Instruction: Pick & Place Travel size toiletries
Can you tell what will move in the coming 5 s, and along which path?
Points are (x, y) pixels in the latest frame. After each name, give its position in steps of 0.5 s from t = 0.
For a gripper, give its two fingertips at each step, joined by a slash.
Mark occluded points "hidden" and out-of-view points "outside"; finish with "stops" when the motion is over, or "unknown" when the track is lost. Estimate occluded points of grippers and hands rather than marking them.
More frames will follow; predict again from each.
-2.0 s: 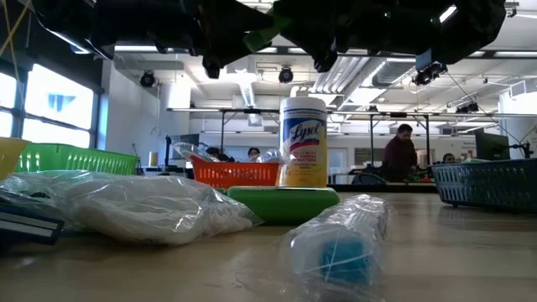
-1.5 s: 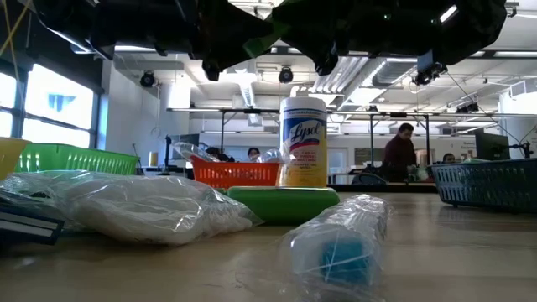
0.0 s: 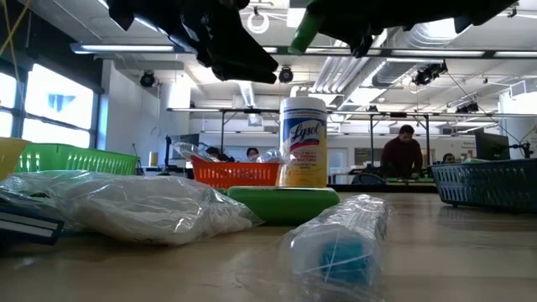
green bottle: (308, 27) (315, 31) (348, 43) (413, 81) (475, 123) (492, 142) (491, 151) (489, 159) stops
robot's left gripper: (276, 80)/(276, 69) (252, 103)/(246, 96) (194, 93)/(181, 84) (185, 89)/(170, 83) (184, 93)/(170, 86) (183, 97)/(168, 89) stops
robot's right gripper: (308, 13)/(307, 24) (313, 16)/(312, 27) (337, 33)/(336, 45) (397, 70)/(399, 85) (472, 120)/(478, 132) (488, 146)/(491, 154) (495, 145)/(499, 158) (494, 134)/(497, 153) (476, 128)/(479, 150) (473, 132)/(477, 151) (465, 98)/(465, 124)

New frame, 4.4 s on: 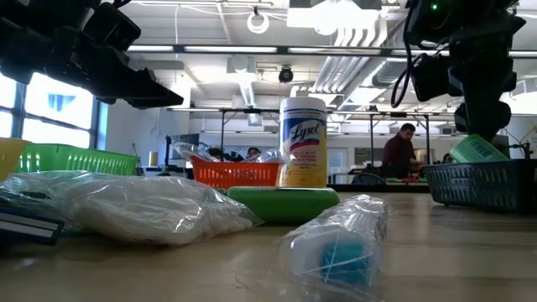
robot's left gripper: (183, 98)/(168, 91) (183, 98)/(168, 91) (183, 98)/(168, 91) (182, 101)/(169, 87) (181, 101)/(169, 87) (181, 102)/(169, 87) (181, 102)/(170, 86) (181, 103)/(170, 85) (180, 104)/(171, 84) (178, 111)/(168, 93) (177, 111)/(168, 94)
robot's right gripper: (473, 130)/(476, 150) (471, 106)/(471, 130) (387, 41)/(379, 68) (355, 38)/(351, 59) (329, 71)/(326, 92) (312, 62)/(307, 86) (322, 50)/(312, 78) (309, 53)/(305, 75) outside/(323, 23) (340, 9)/(315, 53) (305, 136)/(289, 155)

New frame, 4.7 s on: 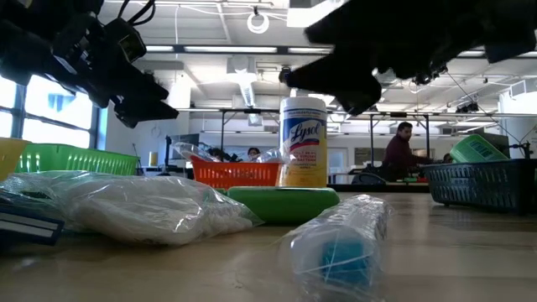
green bottle: (275, 205) (275, 205) (275, 205) (275, 205) (275, 205) (275, 204) (277, 174) (283, 100) (337, 62) (414, 74) (454, 118)
robot's right gripper: (312, 42)/(292, 81) (291, 152)/(284, 169) (310, 181)/(294, 189) (291, 174)/(280, 177) (304, 211)/(289, 207) (302, 212)/(290, 209) (303, 212)/(292, 210) (300, 124)/(291, 134) (348, 40)/(339, 58) (429, 68)/(431, 81) (453, 109)/(465, 113)

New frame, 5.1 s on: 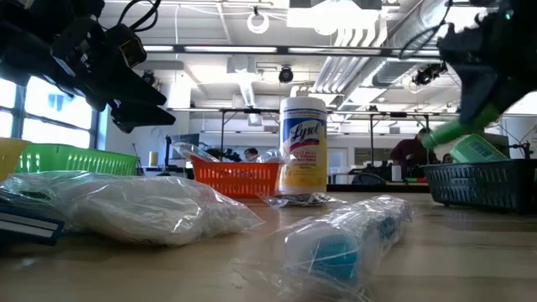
green bottle: (486, 160) (492, 160) (495, 159) stops
green bottle: (461, 126) (487, 148) (492, 154) (497, 160) stops
robot's left gripper: (174, 118)/(165, 100) (174, 118)/(165, 100) (174, 118)/(165, 100) (174, 118)/(165, 100) (174, 118)/(165, 100) (174, 118)/(165, 100) (171, 124)/(162, 107) (170, 125)/(161, 109) (170, 125)/(161, 109) (175, 117)/(168, 100) (181, 109)/(175, 91)
robot's right gripper: (463, 122)/(476, 125) (493, 149)/(508, 151) (503, 151)/(519, 153) (501, 150)/(516, 152) (486, 120)/(493, 128) (419, 74)/(419, 87) (339, 14)/(339, 26) (312, 19)/(316, 27) (310, 34)/(315, 41) (310, 41)/(313, 48) (308, 35)/(310, 43)

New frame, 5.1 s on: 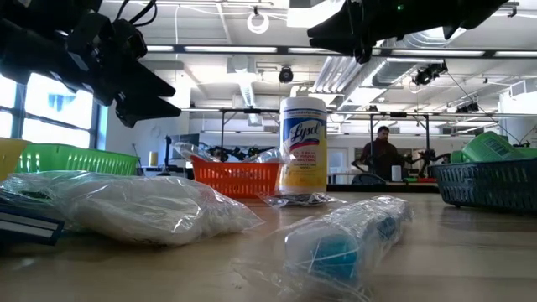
robot's left gripper: (181, 110)/(175, 91) (181, 110)/(178, 94) (182, 110)/(178, 94) (182, 110)/(178, 94) (182, 110)/(178, 95) (181, 111)/(177, 96) (180, 113)/(176, 99) (179, 115)/(175, 101) (178, 118)/(174, 105) stops
robot's right gripper: (308, 35)/(310, 43) (294, 63)/(297, 70) (297, 96)/(301, 103) (300, 95)/(306, 102) (299, 131)/(313, 144) (302, 184)/(318, 193) (303, 190)/(319, 197) (304, 190)/(317, 198) (302, 188)/(315, 197) (304, 190)/(313, 195) (308, 192)/(309, 192)

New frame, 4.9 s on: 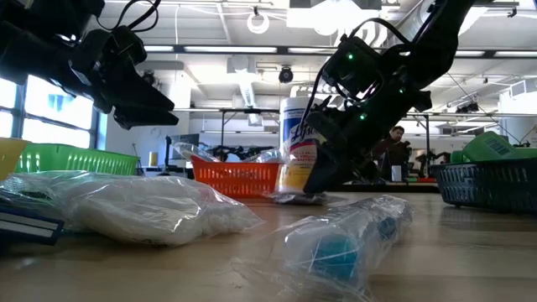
plastic-wrapped round black disc: (300, 198) (294, 190) (294, 168) (294, 165) (293, 165) (285, 153) (270, 130) (252, 97) (244, 82) stops
robot's left gripper: (178, 119)/(174, 105) (178, 119)/(174, 105) (179, 117)/(175, 103) (178, 118)/(175, 104) (178, 118)/(175, 104) (178, 118)/(175, 103) (178, 119)/(175, 102) (179, 117)/(177, 98) (188, 93)/(186, 73) (199, 97)/(197, 76) (220, 89)/(219, 70)
robot's right gripper: (307, 191)/(310, 192) (304, 171)/(304, 171) (300, 139)/(300, 139) (299, 133)/(299, 133) (299, 133)/(299, 133) (293, 121)/(293, 121) (282, 99)/(282, 99) (271, 72)/(271, 72) (266, 54)/(266, 54) stops

